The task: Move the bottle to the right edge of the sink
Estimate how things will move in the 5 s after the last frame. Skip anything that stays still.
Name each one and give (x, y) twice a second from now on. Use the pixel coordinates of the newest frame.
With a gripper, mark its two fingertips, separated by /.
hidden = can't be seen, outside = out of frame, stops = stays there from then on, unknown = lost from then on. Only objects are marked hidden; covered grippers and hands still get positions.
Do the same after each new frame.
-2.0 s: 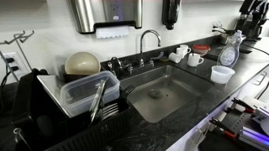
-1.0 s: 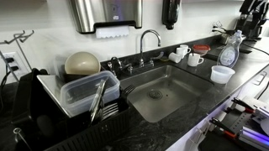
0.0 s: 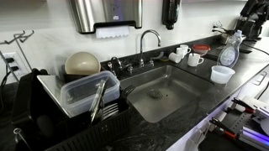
gripper: (254, 29)/(242, 27) (260, 29)/(245, 27) (260, 30)/(245, 27) (264, 35)/(247, 32) (266, 36)/(248, 31) (265, 36)/(246, 31) (267, 38)/(251, 31) (267, 39)/(254, 32) (267, 39)/(254, 32) (258, 39)/(249, 33) (254, 40)/(248, 34)

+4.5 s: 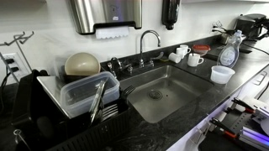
clear dish soap bottle: (229, 52) (229, 52) (229, 52) (229, 52) (229, 52) (229, 52) (229, 52) (229, 52) (228, 52) (230, 48) (232, 43)
gripper: (259, 39)/(249, 33) (254, 40)/(248, 35) (254, 40)/(248, 34) (247, 37)/(243, 35) (247, 37)/(241, 37) (244, 40)/(238, 41) (241, 44)/(236, 45) (238, 44)/(233, 44) (230, 46)/(227, 46) (228, 46)/(226, 46) (229, 43)/(227, 43)

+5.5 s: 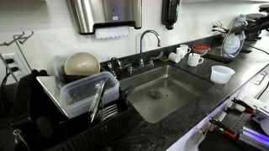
clear dish soap bottle: (234, 39) (236, 40) (238, 40) (231, 40) (224, 41) (218, 40) (213, 43) (213, 43) (212, 43) (209, 47) (207, 51)
gripper: (235, 35)/(231, 34) (245, 36)/(236, 34) (245, 36)/(236, 34) (240, 34)/(231, 32) (229, 35)/(219, 34) (227, 37)/(216, 36) (221, 40)/(211, 38) (220, 41)/(210, 39) (220, 41)/(209, 39) (217, 43)/(208, 41) (210, 47)/(202, 45)

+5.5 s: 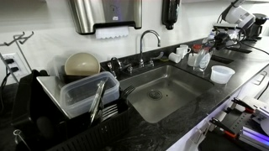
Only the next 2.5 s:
gripper: (209, 52)/(201, 50) (212, 52)/(201, 49) (213, 51)/(200, 48) (214, 51)/(202, 48) (217, 50)/(206, 47) (228, 47)/(217, 44)

